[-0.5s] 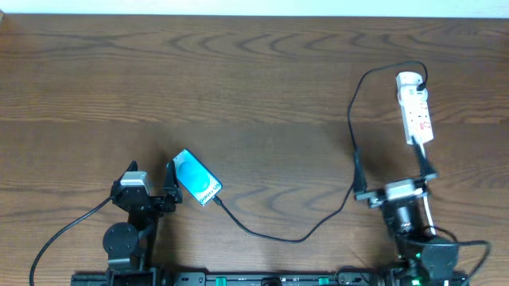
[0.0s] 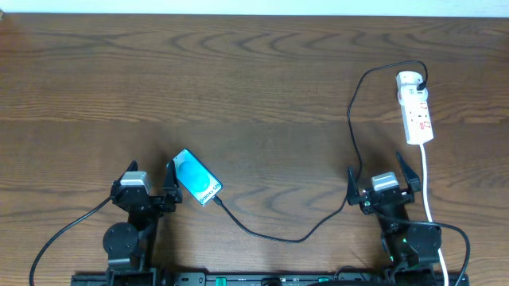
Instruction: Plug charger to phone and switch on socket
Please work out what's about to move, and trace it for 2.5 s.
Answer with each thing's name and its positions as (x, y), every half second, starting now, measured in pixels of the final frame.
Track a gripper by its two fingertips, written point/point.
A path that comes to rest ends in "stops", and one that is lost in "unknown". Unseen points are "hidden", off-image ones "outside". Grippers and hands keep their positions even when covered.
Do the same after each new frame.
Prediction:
robot's right gripper: (351, 167)/(394, 154) (363, 165)/(409, 159) (382, 159)/(427, 165) stops

